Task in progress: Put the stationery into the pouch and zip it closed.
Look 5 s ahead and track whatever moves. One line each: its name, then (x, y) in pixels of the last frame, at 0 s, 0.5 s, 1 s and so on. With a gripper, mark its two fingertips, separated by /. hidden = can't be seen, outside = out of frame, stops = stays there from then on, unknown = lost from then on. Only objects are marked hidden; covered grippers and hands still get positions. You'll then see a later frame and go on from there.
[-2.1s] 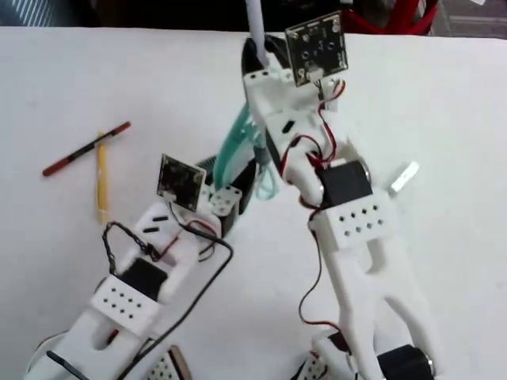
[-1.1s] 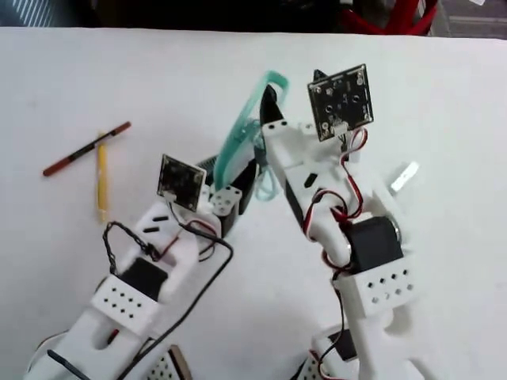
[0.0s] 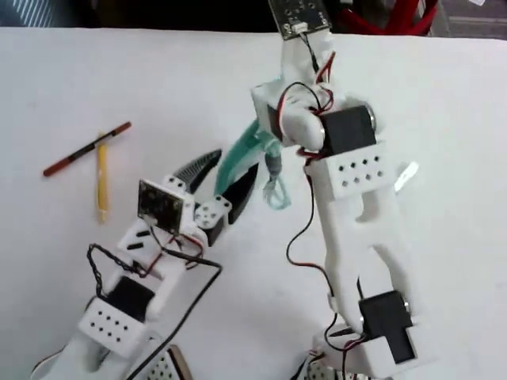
teal mesh zipper pouch: (250, 150) (216, 149) (180, 148) (189, 154) (209, 165) (239, 174) (258, 173) (269, 173) (268, 180) (258, 193) (256, 196)
pale lavender pen: hidden hidden (199, 87) (210, 95) (238, 108) (274, 118) (281, 113) (292, 116) (301, 121) hidden hidden
left gripper: (222, 149)/(259, 162) (194, 141)/(217, 146) (163, 132)/(173, 129) (173, 138)/(185, 136) (195, 146)/(208, 145) (228, 154)/(240, 154) (251, 155)/(262, 157) (258, 161)/(269, 164) (247, 180)/(260, 182) (230, 203)/(248, 205) (228, 207)/(246, 208)
right gripper: (273, 91)/(305, 83) (310, 89)/(339, 85) (344, 90)/(372, 88) (342, 97)/(368, 94) (332, 106)/(355, 103) (318, 110)/(339, 107) (317, 100)/(340, 97) (326, 86)/(351, 84) (324, 73)/(347, 72) (303, 76)/(324, 74) (299, 102)/(319, 97)

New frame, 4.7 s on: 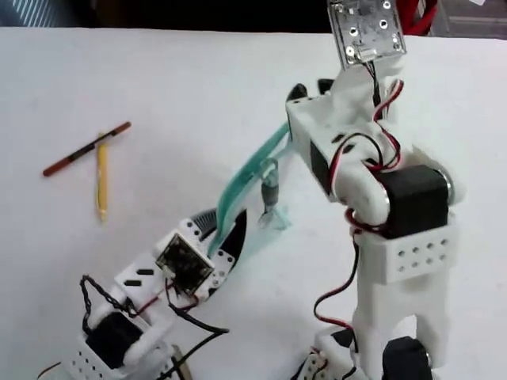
right gripper: (299, 84)/(321, 79) (299, 114)/(318, 109) (301, 122)/(320, 117) (303, 109)/(324, 105) (309, 107)/(330, 103) (305, 122)/(326, 118) (301, 138)/(322, 132) (299, 133)/(319, 128) (299, 125)/(317, 120) (299, 117)/(317, 114) (290, 115)/(306, 113)

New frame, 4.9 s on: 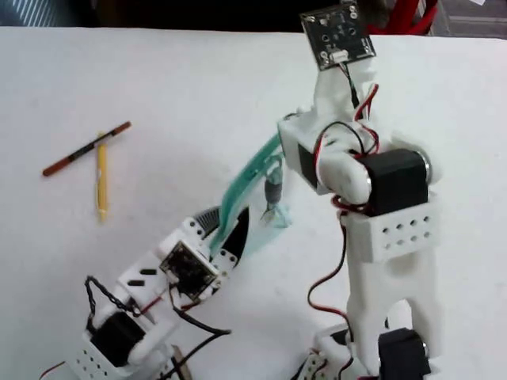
teal mesh zipper pouch: (257, 195) (257, 195) (257, 195) (257, 195) (255, 195) (260, 195) (268, 196) (269, 196) (260, 188) stops
right gripper: (290, 116)/(306, 113) (289, 113)/(304, 112) (288, 111)/(303, 110) (285, 112)/(301, 110) (275, 118)/(290, 114) (288, 122)/(301, 119) (318, 128)/(329, 126) (328, 133)/(338, 131) (331, 124)/(341, 123) (385, 149)/(408, 154) (393, 171)/(416, 177)

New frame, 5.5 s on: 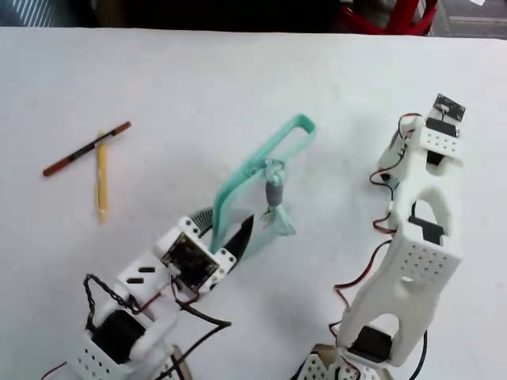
teal mesh zipper pouch: (257, 192) (257, 192) (257, 192) (253, 196) (249, 200) (245, 204) (244, 203) (243, 204) (241, 204) (239, 201) (237, 196)
small light blue box: (401, 177) hidden (331, 100) (314, 107) (296, 115) (279, 123) (276, 121) (273, 126) (268, 131) (262, 124) (252, 117)
left gripper: (219, 206)/(253, 214) (219, 206)/(253, 214) (219, 206)/(253, 215) (215, 205)/(253, 214) (211, 203)/(253, 213) (207, 202)/(253, 213) (207, 202)/(253, 213) (206, 202)/(253, 213) stops
right gripper: (385, 177)/(404, 182) (388, 142)/(407, 146) (315, 113)/(342, 107) (301, 122)/(326, 115) (286, 131)/(309, 123) (272, 140)/(292, 131) (269, 138)/(289, 128) (269, 144)/(296, 130) (265, 166)/(304, 142) (272, 161)/(311, 139) (264, 93)/(291, 84)

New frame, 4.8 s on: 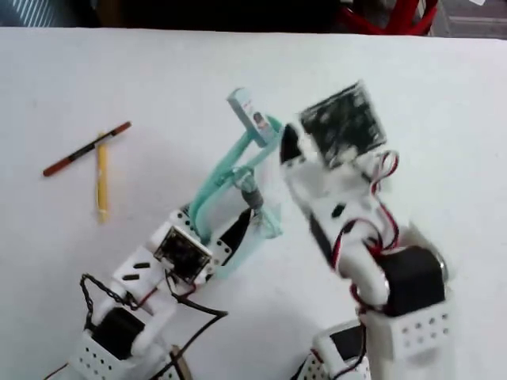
small light blue box: (252, 117) hidden hidden (251, 121) (250, 120) (251, 123) (252, 126) (253, 129) hidden hidden hidden
right gripper: (288, 123)/(325, 111) (230, 47)/(239, 44) (234, 56)/(244, 52) (240, 71)/(250, 66) (230, 38)/(239, 35) (236, 55)/(245, 52) (242, 73)/(252, 68) (244, 90)/(253, 85) (254, 108)/(263, 104) (280, 130)/(288, 127) (273, 146)/(282, 142)

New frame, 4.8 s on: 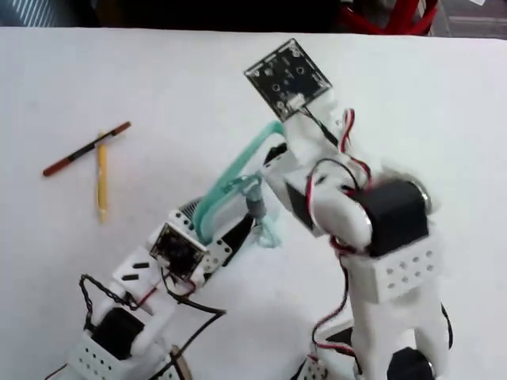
left gripper: (208, 196)/(253, 211) (207, 196)/(253, 211) (206, 196)/(253, 211) (164, 193)/(215, 203) (80, 185)/(132, 186) (56, 166)/(96, 166) (66, 147)/(98, 151) (65, 154)/(92, 160) (67, 154)/(91, 161) (71, 153)/(89, 160) (74, 151)/(88, 159)
right gripper: (273, 148)/(281, 144) (274, 143)/(282, 139) (275, 138)/(283, 134) (276, 135)/(284, 132) (280, 136)/(288, 133) stops

